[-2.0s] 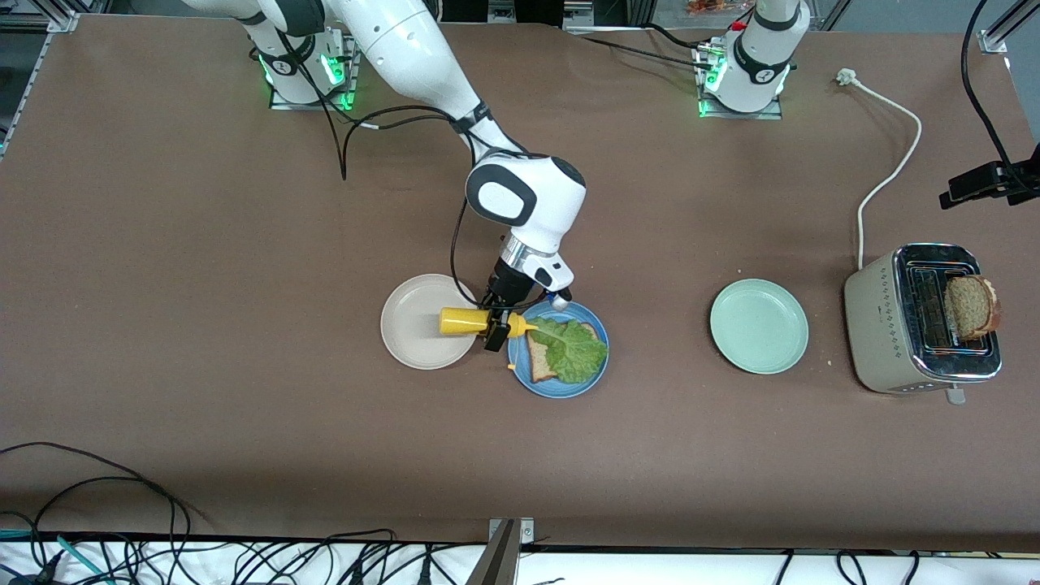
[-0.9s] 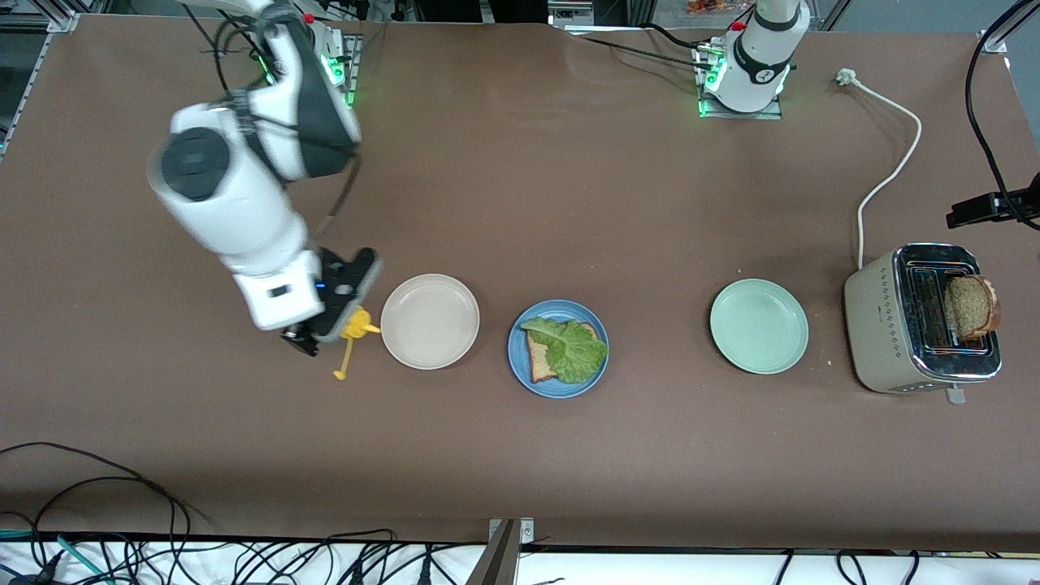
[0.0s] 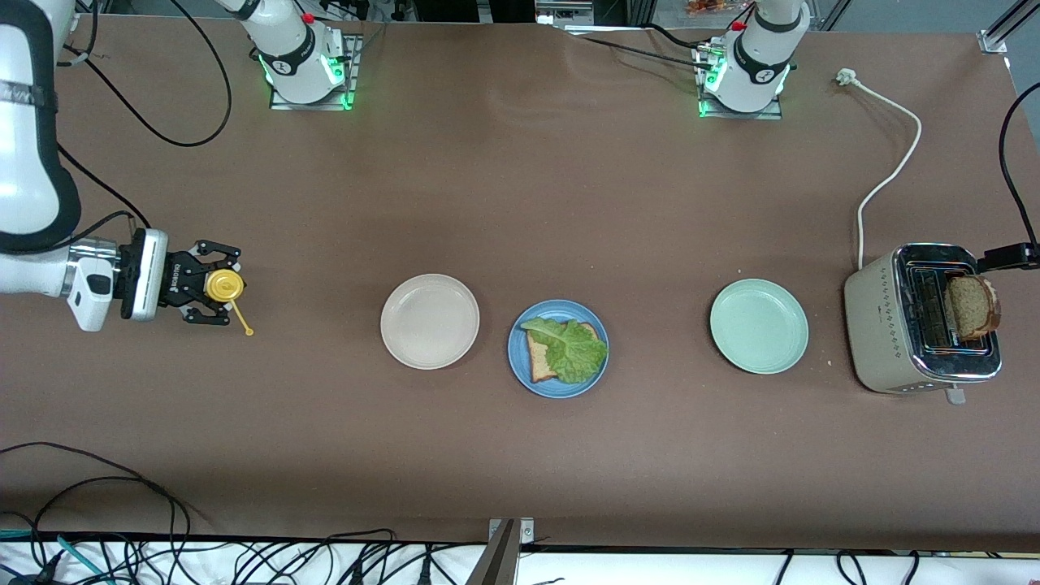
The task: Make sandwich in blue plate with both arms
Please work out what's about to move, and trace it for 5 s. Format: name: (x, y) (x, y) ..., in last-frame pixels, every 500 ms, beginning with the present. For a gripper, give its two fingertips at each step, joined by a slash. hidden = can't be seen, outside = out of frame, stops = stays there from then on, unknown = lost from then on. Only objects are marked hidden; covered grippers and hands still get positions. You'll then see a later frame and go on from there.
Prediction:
yellow mustard bottle: (224, 286) (241, 284) (258, 283) (271, 286) stops
brown bread slice: (967, 307) (967, 307) (967, 307) (967, 307) (967, 307) (971, 304) (995, 283) (1013, 250) (970, 258) (852, 267) (735, 276)
robot's left gripper: (982, 266)/outside (973, 291)/(1030, 293) (965, 302)/(1018, 304) (971, 304)/(1007, 305) (982, 305)/(988, 305) (985, 305)/(989, 305) (1031, 269)/(1036, 269) outside (1007, 250)/(1012, 251) (874, 266)/(878, 267) (757, 272)/(760, 273)
robot's right gripper: (257, 289)/(257, 288) (270, 283)/(270, 282) (286, 281)/(286, 280) (298, 283)/(298, 282) (303, 282)/(303, 280) (297, 298)/(296, 265) (277, 301)/(278, 260) (241, 299)/(241, 257) (175, 297)/(175, 252) (124, 268)/(137, 224) (98, 244)/(146, 215)

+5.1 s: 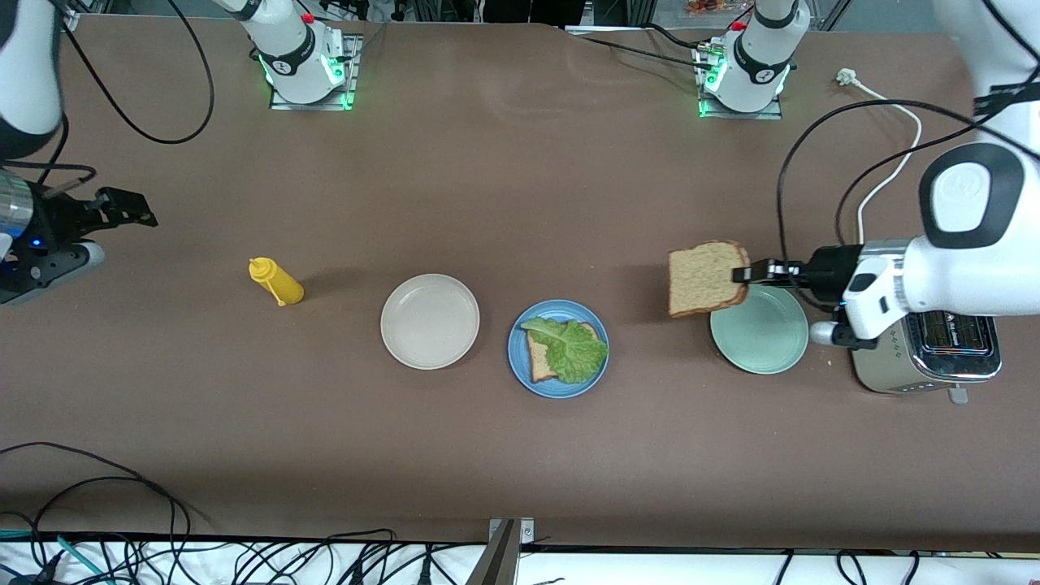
brown bread slice: (709, 278) (612, 310) (570, 331) (559, 338) (558, 341) (561, 345) (566, 351) stops
robot's left gripper: (734, 275)/(737, 275) (637, 307)/(640, 308) (598, 326)/(600, 326) (582, 331)/(584, 330) (581, 334)/(583, 333) (585, 344)/(590, 344) (585, 349)/(604, 353) (592, 352)/(613, 356) (632, 357)/(658, 367) (715, 340)/(752, 362) (825, 323)/(870, 347)
robot's right gripper: (98, 247)/(152, 221) (106, 264)/(167, 249) (95, 236)/(161, 225) (90, 213)/(156, 202) (101, 215)/(166, 212) (108, 213)/(172, 211) stops

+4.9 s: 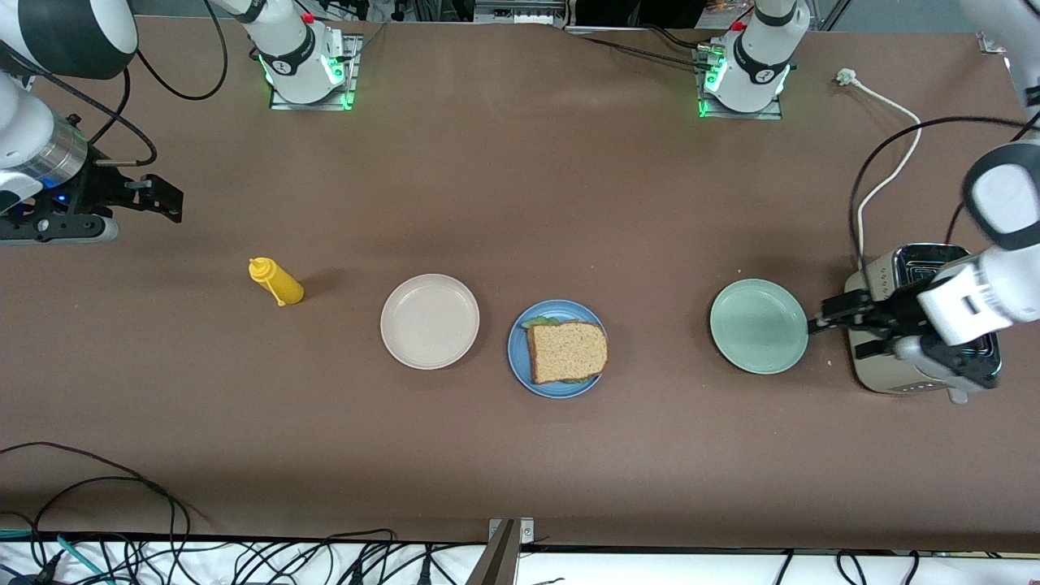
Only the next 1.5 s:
robot's left gripper: (808, 329)/(852, 352) (886, 261)/(945, 287) (882, 191)/(951, 193) (898, 178)/(965, 167)

